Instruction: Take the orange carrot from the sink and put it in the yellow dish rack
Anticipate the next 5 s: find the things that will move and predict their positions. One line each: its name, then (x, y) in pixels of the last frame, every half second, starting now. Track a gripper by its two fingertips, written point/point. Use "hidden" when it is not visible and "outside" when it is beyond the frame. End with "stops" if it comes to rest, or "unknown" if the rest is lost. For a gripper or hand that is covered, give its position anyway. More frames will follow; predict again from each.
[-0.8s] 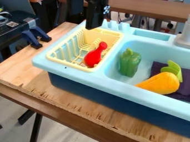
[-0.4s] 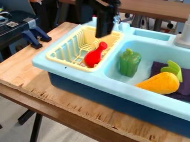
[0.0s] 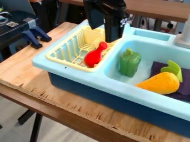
orange toy carrot with green leaves: (161, 81) (161, 81) (161, 81) (161, 81) (162, 82) (160, 81) (148, 55) (123, 21) (98, 9) (84, 27) (76, 36)
black robot gripper: (97, 27)/(113, 40) (134, 47)/(150, 64) (155, 63)/(171, 81) (152, 71)/(167, 88) (151, 78)/(164, 92) (149, 78)/(159, 86) (139, 51)/(148, 57) outside outside (77, 22)/(87, 23) (68, 33)/(78, 34)

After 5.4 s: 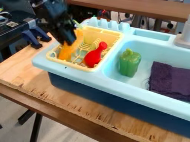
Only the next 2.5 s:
orange toy carrot with green leaves: (72, 44) (76, 47) (80, 48) stops
black robot gripper: (63, 43)/(72, 43) (64, 46)/(76, 46) (70, 31)/(86, 33) (96, 15)/(114, 23) (124, 22)/(141, 32) (123, 22)/(140, 31)

